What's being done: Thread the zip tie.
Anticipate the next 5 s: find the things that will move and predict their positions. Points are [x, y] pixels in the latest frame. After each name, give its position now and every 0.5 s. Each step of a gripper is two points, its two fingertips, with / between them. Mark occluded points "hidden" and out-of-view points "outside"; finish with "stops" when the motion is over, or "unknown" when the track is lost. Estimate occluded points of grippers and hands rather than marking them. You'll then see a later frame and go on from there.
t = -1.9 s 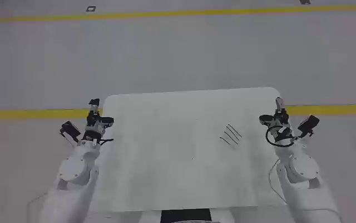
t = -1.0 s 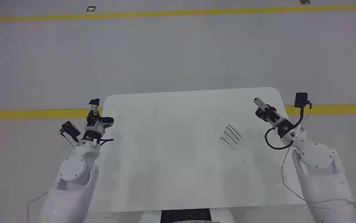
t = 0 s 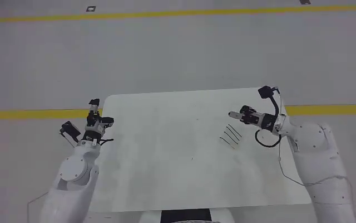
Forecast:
right gripper: [229, 114]/[243, 109] [218, 124]/[233, 115] [218, 130]/[234, 117] [219, 135]/[235, 119] [218, 144]/[231, 125] [216, 151]/[228, 130] [215, 152]/[227, 132] [218, 150]/[230, 131] [223, 145]/[232, 132] [227, 141]/[233, 132] [228, 139]/[232, 133]

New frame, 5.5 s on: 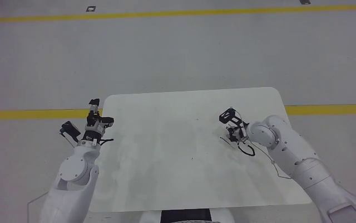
black zip tie: [231, 138] [232, 137] [232, 137] [232, 137] [232, 137] [232, 137] [232, 136] [230, 134] [228, 131] [226, 130] [222, 132]
right gripper: [229, 137]/[230, 133] [229, 136]/[230, 133] [229, 135]/[230, 133] [229, 135]/[230, 133] [228, 135]/[230, 133] [229, 135]/[231, 133] [229, 135]/[230, 133] [229, 132]/[229, 131] [228, 129]/[228, 129] [225, 127]/[226, 128] [221, 129]/[222, 130]

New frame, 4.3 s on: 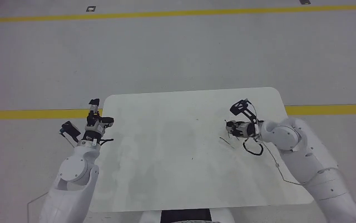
black zip tie: [228, 129] [224, 131] [219, 134] [217, 135] [218, 133] [219, 131] [219, 128] [220, 123] [222, 119] stops
left gripper: [95, 100]/[112, 120] [95, 100]/[112, 120] [95, 100]/[112, 120] [95, 100]/[112, 120] [95, 100]/[112, 120] [95, 100]/[112, 120] [101, 100]/[116, 120] [115, 99]/[126, 118] [128, 93]/[136, 110] [165, 95]/[155, 101] [187, 107]/[167, 99]
right gripper: [227, 127]/[228, 127] [223, 129]/[224, 129] [219, 131]/[219, 132] [216, 133]/[217, 133] [217, 131]/[218, 132] [218, 130]/[219, 131] [219, 127]/[219, 128] [219, 121]/[220, 123] [220, 118]/[221, 119] stops

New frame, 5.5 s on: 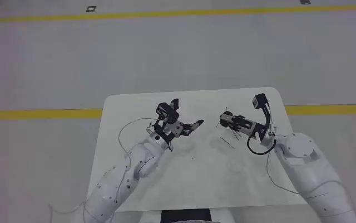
black zip tie: [222, 118] [222, 118] [221, 115] [218, 114] [215, 115] [213, 116] [211, 117] [209, 117] [205, 116] [201, 121] [198, 125]
left gripper: [202, 121]/[176, 100] [212, 137]/[190, 110] [216, 140]/[195, 113] [220, 138]/[196, 112] [216, 132]/[196, 111] [211, 126]/[202, 116] [208, 123]/[205, 119] [206, 122]/[205, 120] [201, 121]/[199, 120] [196, 125]/[196, 124] [192, 128]/[192, 129]
right gripper: [221, 117]/[221, 119] [221, 117]/[221, 118] [220, 115]/[220, 117] [217, 113]/[217, 115] [214, 114]/[214, 116] [212, 115]/[212, 117] [210, 115]/[211, 118] [210, 115]/[210, 118] [212, 114]/[212, 121] [217, 116]/[217, 123] [222, 119]/[223, 126]

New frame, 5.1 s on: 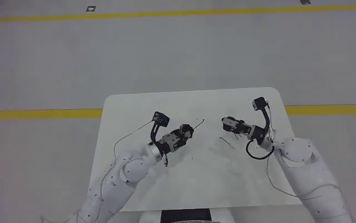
black zip tie: [197, 126] [202, 132] [207, 137] [208, 144] [208, 144] stops
left gripper: [191, 129]/[191, 130] [196, 134]/[195, 135] [200, 140]/[199, 140] [199, 147]/[199, 147] [199, 147]/[199, 147] [199, 147]/[199, 147] [199, 147]/[199, 147] [199, 147]/[199, 147] [199, 147]/[199, 147] [199, 146]/[199, 148] [199, 143]/[199, 150]
right gripper: [222, 119]/[224, 126] [226, 127]/[222, 133] [229, 134]/[219, 140] [228, 132]/[214, 141] [226, 132]/[213, 142] [225, 132]/[213, 143] [220, 134]/[212, 144] [215, 137]/[214, 143] [215, 139]/[215, 143] [214, 140]/[214, 143] [212, 140]/[212, 144]

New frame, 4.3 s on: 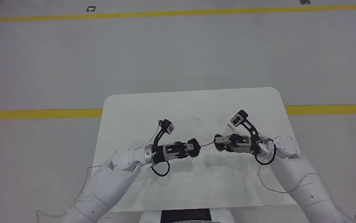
black zip tie: [207, 144] [206, 144] [204, 144] [203, 146] stops
right gripper: [214, 140]/[215, 143] [212, 140]/[213, 144] [211, 140]/[211, 144] [207, 142]/[208, 145] [207, 144]/[208, 147] [206, 146]/[207, 148] [206, 146]/[207, 149] [206, 146]/[207, 149] [206, 146]/[207, 149] [206, 146]/[207, 149] [211, 141]/[209, 147]

